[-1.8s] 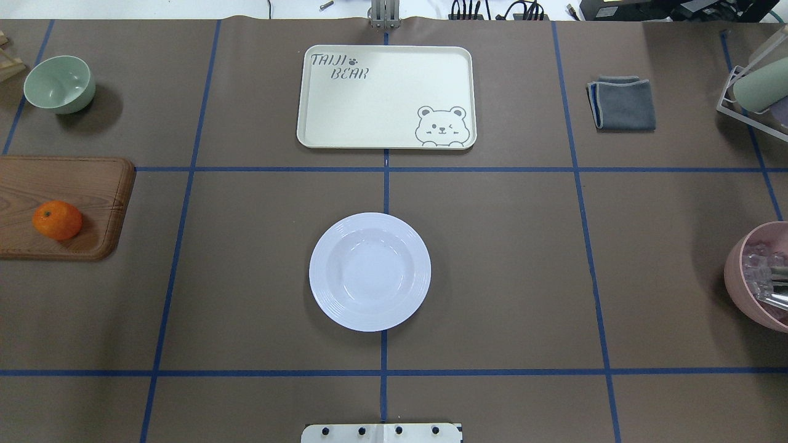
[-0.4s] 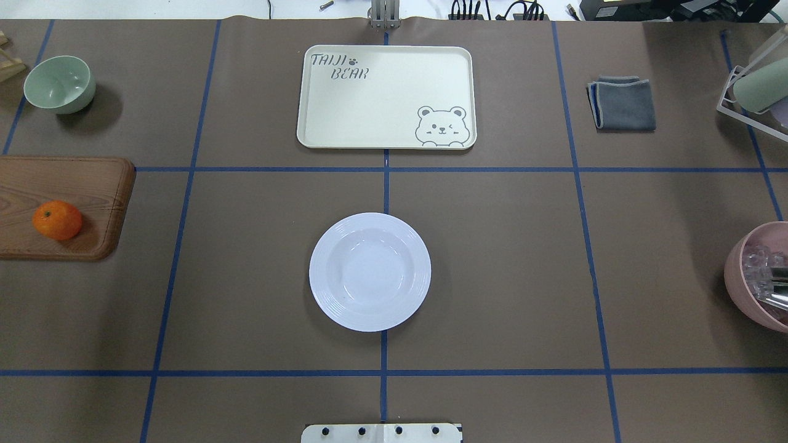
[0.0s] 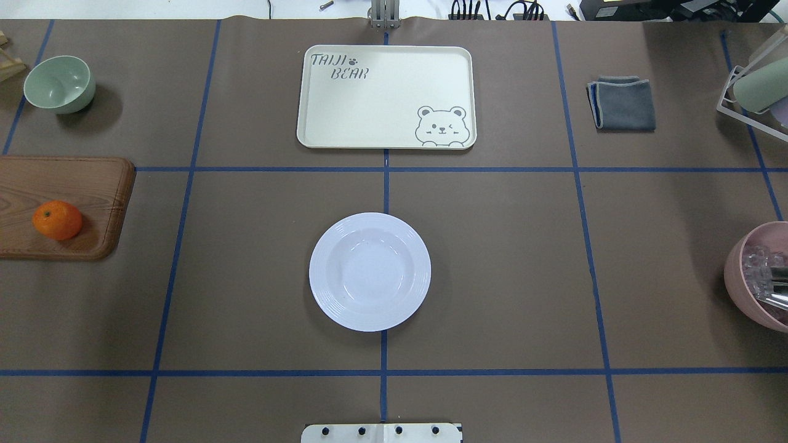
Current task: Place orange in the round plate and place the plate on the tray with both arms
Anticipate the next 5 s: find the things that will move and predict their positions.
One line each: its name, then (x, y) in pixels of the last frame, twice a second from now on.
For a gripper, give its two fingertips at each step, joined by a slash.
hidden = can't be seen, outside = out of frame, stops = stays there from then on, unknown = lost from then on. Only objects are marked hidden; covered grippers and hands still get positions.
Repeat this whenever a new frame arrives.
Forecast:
orange: (58, 220) (58, 220) (58, 220) (58, 220) (58, 220) (58, 220) (66, 217) (116, 200) (186, 176) (249, 197) (310, 231)
robot's left gripper: outside outside outside/(1, 150) outside/(40, 198) (31, 213)/(74, 220) (35, 220)/(77, 227) (49, 217)/(82, 223) (74, 195)/(107, 202) (156, 166)/(193, 169) (270, 210)/(311, 208) (329, 256)/(367, 253)
robot's right gripper: outside outside (695, 134)/(747, 135) (659, 153)/(710, 155) (658, 155)/(709, 156) (657, 156)/(708, 156) (656, 157)/(707, 157) (654, 157)/(704, 157) (615, 156)/(664, 158) (558, 159)/(603, 173) (506, 181)/(541, 207)

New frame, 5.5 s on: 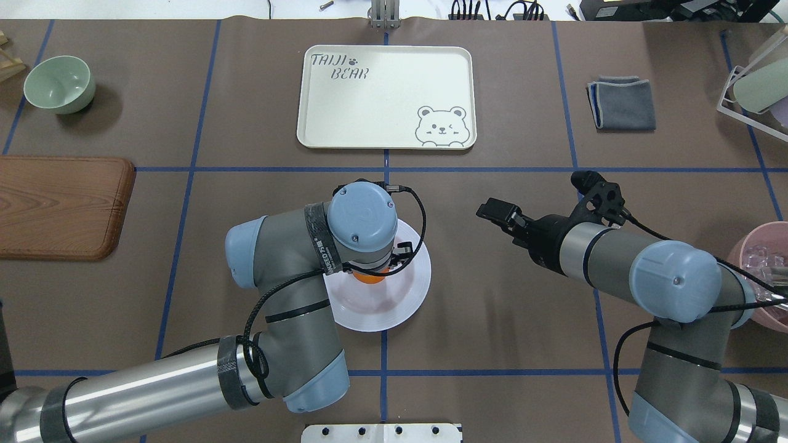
orange: (371, 265) (374, 262) (374, 262) (374, 262) (374, 262) (374, 262) (374, 262) (374, 262) (372, 258) (369, 252) (357, 239)
round white plate: (369, 272) (369, 272) (369, 272) (369, 272) (369, 272) (369, 272) (369, 272) (369, 272) (367, 267) (365, 262) (361, 251)
robot's left gripper: (352, 268)/(389, 264) (355, 261)/(401, 256) (294, 212)/(345, 214) (146, 130)/(197, 145) outside outside outside stops
robot's right gripper: (481, 209)/(515, 235) (470, 226)/(503, 250) (456, 253)/(489, 276) (442, 271)/(470, 299) (428, 276)/(455, 305) (415, 279)/(443, 308) (404, 281)/(429, 309) (397, 280)/(419, 304) (399, 283)/(412, 298) (403, 282)/(409, 288) (396, 266)/(397, 268)

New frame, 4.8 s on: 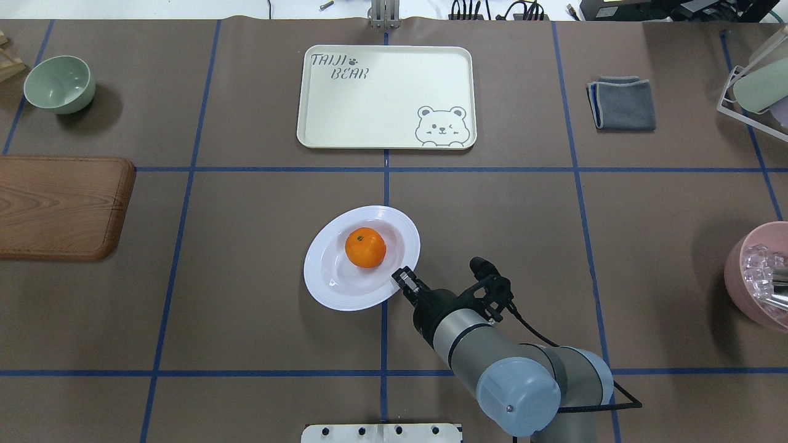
orange: (364, 247) (345, 226) (342, 183) (344, 136) (357, 91) (374, 68) (385, 70) (385, 74) stops
round white plate: (362, 258) (359, 240) (356, 202) (358, 155) (369, 102) (380, 77) (389, 79) (387, 85) stops
robot's right gripper: (398, 273)/(401, 277) (394, 252)/(395, 254) (392, 220)/(392, 222) (394, 171)/(394, 173) (394, 118)/(395, 120) (398, 94)/(398, 96) (402, 97)/(402, 99) (388, 111)/(401, 144) (403, 133)/(437, 166) (486, 130)/(535, 145) (622, 121)/(677, 111)

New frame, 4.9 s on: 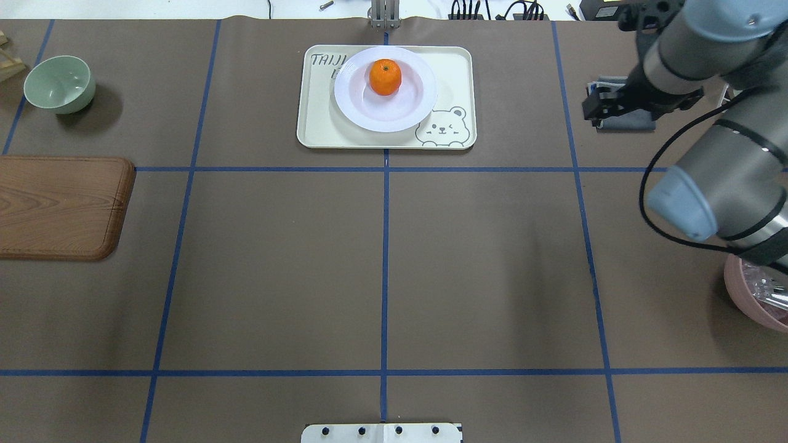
robot's right gripper: (602, 121)/(657, 114) (776, 138)/outside outside outside outside outside outside stops

